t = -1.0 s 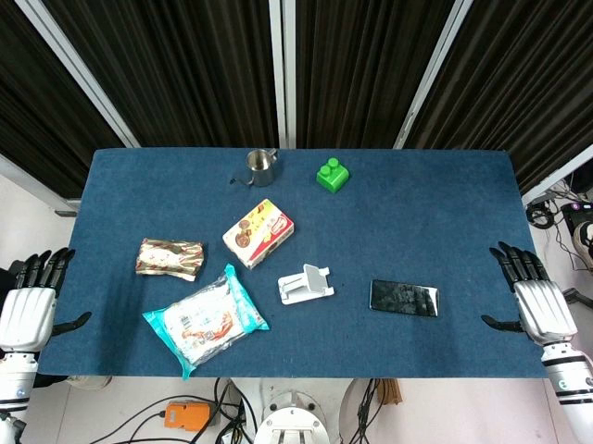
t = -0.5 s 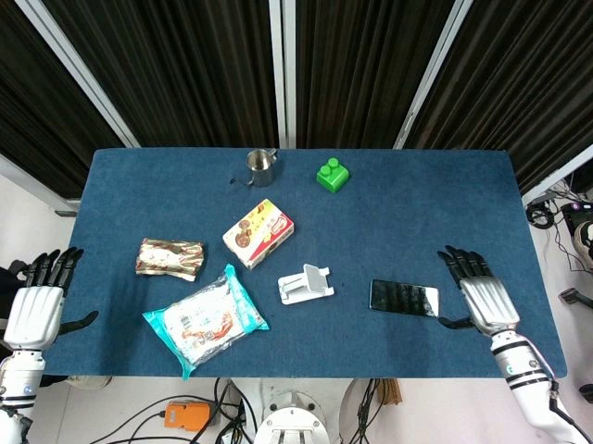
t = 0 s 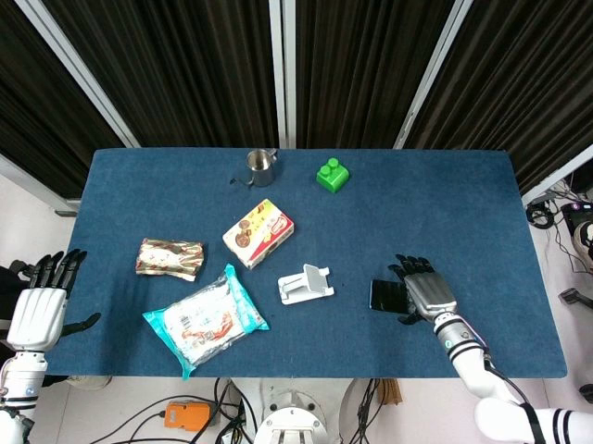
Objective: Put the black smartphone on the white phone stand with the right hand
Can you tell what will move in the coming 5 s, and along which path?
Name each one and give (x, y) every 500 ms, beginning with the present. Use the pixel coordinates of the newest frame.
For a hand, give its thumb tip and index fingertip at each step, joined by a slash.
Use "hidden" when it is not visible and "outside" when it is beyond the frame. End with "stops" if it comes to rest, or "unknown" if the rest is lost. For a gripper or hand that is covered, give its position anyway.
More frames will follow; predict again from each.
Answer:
black smartphone: (404, 298) (404, 298) (398, 294) (389, 286) (373, 281) (339, 266) (313, 270) (307, 271) stops
left robot hand: (99, 314)/(86, 252) (99, 315)/(85, 253) (99, 315)/(85, 253) (101, 314)/(87, 251) (103, 313)/(90, 250) (83, 319)/(67, 255) (83, 318)/(67, 254) (84, 317)/(69, 253) stops
right robot hand: (398, 319)/(389, 266) (392, 319)/(383, 274) (385, 311)/(379, 274) (375, 302)/(369, 265) (363, 300)/(356, 262) (334, 289)/(316, 249) (307, 292)/(292, 252) (303, 293)/(291, 252) (304, 293)/(293, 251) (306, 295)/(295, 250) (308, 299)/(295, 250)

